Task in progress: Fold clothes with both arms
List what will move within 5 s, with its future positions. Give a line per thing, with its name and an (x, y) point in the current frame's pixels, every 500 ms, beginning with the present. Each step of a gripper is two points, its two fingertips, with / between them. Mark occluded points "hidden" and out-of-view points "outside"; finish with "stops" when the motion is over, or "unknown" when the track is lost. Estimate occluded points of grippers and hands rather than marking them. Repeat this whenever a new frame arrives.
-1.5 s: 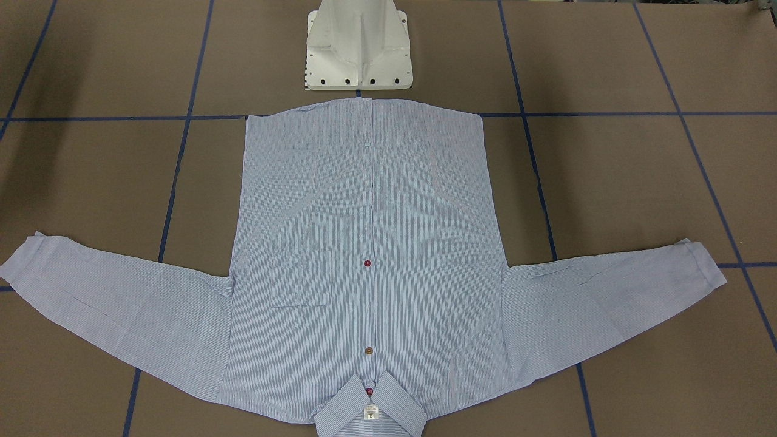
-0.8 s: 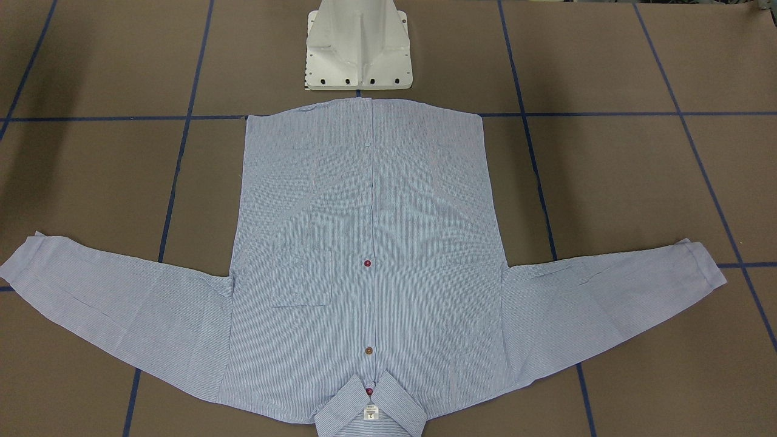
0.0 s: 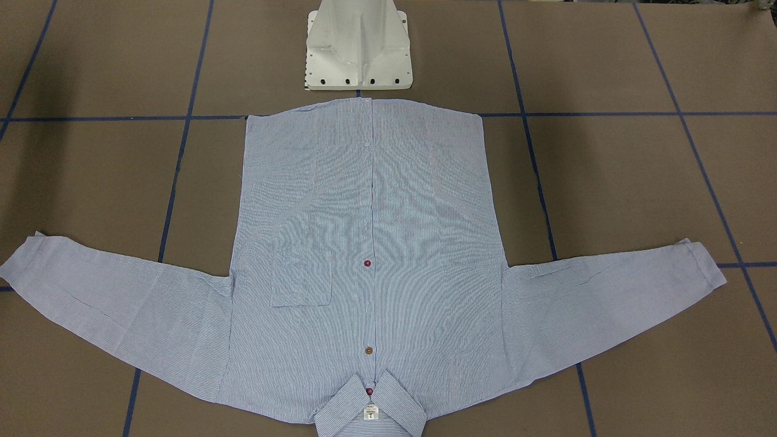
robot's right gripper: outside outside outside (20, 228)/outside (34, 236)/outside (43, 243)/(11, 239) (49, 248)/(22, 245) (46, 245)/(22, 242) (35, 245)/(33, 245) (46, 244)/(44, 244) (112, 267)/(110, 267)

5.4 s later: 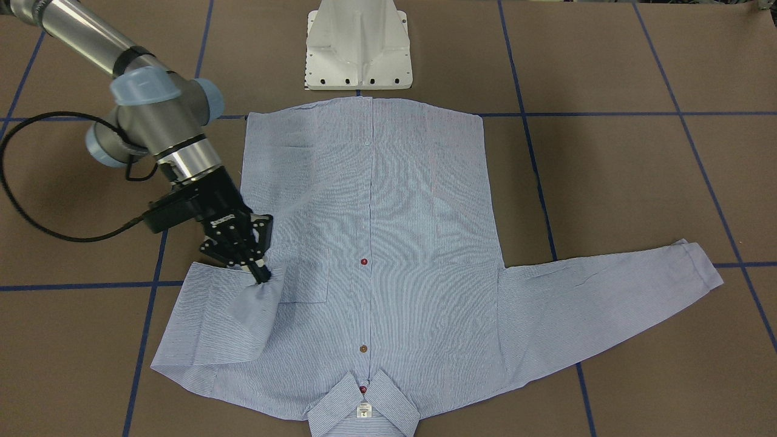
robot's left gripper: outside outside outside outside outside outside outside/(737, 205) (741, 241)/(698, 227) (735, 248)/(698, 238) (709, 254)/(679, 247) (703, 255)/(679, 250)
robot's right gripper: (250, 282)/(249, 282) (372, 275)/(371, 275) (413, 268)/(408, 269) (445, 253)/(405, 252) (407, 271)/(355, 266) (235, 266)/(175, 271) (27, 248)/outside outside outside stops

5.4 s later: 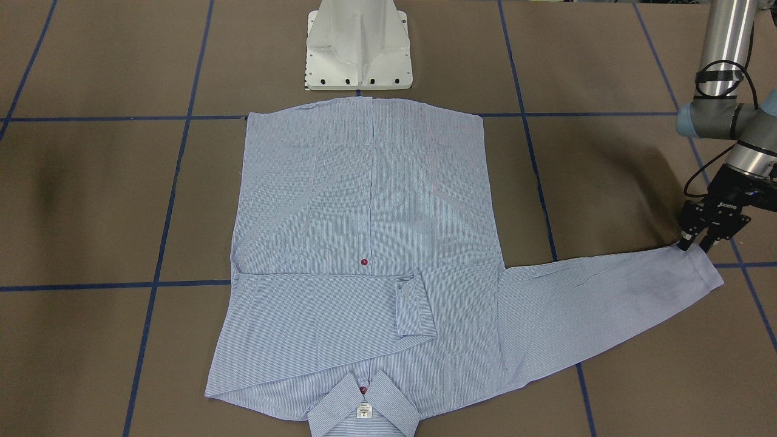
blue striped shirt: (401, 273) (399, 273) (398, 273) (388, 272) (379, 270) (370, 268) stops
robot's left gripper: (695, 255)/(684, 252) (667, 244)/(666, 244) (632, 246)/(631, 246) (561, 270)/(561, 270) (435, 272)/(435, 271) (361, 254)/(361, 254) (328, 242)/(328, 242) (318, 232)/(294, 221) (344, 216)/(298, 195) (411, 179)/(369, 155) (484, 160)/(443, 141)
robot's right gripper: outside outside outside outside outside outside outside outside outside (27, 172)/outside (135, 130)/(89, 136)

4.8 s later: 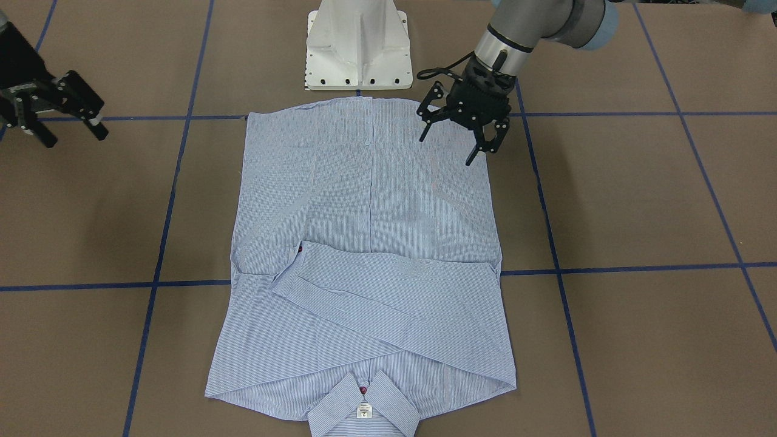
robot's left gripper: (462, 164)/(421, 142) (504, 151)/(466, 137) (493, 135)/(458, 127) (487, 126)/(460, 124) (485, 124)/(463, 123) (484, 123)/(465, 122) (481, 123)/(467, 122) (482, 123)/(469, 123) (479, 123)/(472, 123) (471, 122)/(470, 122) (462, 120)/(461, 120)
robot's right gripper: (96, 142)/(48, 149) (190, 121)/(147, 124) (214, 116)/(173, 118) (216, 116)/(175, 118) (216, 116)/(176, 118) (217, 116)/(176, 118) (217, 116)/(176, 118) (217, 116)/(176, 118) (217, 116)/(176, 118) (225, 113)/(187, 113) (248, 115)/(215, 113)

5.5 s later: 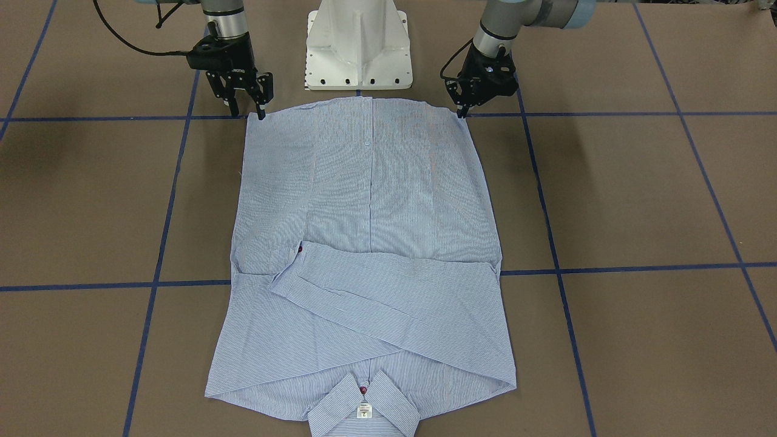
blue striped shirt: (364, 267) (364, 267) (364, 267) (364, 267) (364, 267) (364, 267) (364, 267) (361, 228) (357, 186) (359, 213) (361, 241)
robot's left gripper: (460, 118)/(459, 118) (459, 118)/(459, 118) (459, 117)/(459, 117) (460, 116)/(459, 116) (459, 115)/(459, 115) (459, 115)/(459, 115) (458, 113)/(458, 113) (450, 80)/(450, 80) (458, 5)/(457, 5) (457, 52)/(457, 52) (482, 131)/(482, 131)
robot's right gripper: (263, 120)/(237, 117) (261, 119)/(242, 117) (257, 121)/(242, 119) (259, 121)/(243, 119) (261, 122)/(246, 120) (262, 121)/(250, 120) (256, 120)/(256, 120) (240, 90)/(240, 90) (219, 37)/(219, 37) (214, 59)/(214, 59) (208, 137)/(208, 137)

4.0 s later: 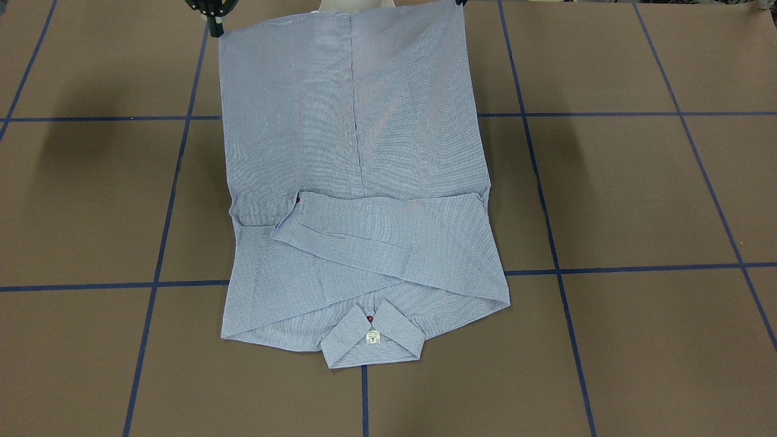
blue striped shirt: (357, 186) (359, 213) (361, 241) (363, 258) (364, 264) stops
robot's left gripper: (458, 5)/(457, 5) (457, 52)/(456, 52) (482, 131)/(482, 130) (495, 220)/(495, 220) (497, 292)/(497, 292) (501, 314)/(500, 314) (502, 310)/(490, 307) (519, 248)/(475, 232) (500, 207)/(461, 192) (497, 197)/(461, 185) (489, 196)/(462, 187)
robot's right gripper: (219, 37)/(219, 37) (214, 59)/(214, 59) (208, 136)/(208, 136) (216, 211)/(215, 211) (225, 290)/(225, 290) (218, 318)/(218, 318) (230, 324)/(217, 321) (228, 312)/(176, 307) (221, 305)/(168, 301) stops

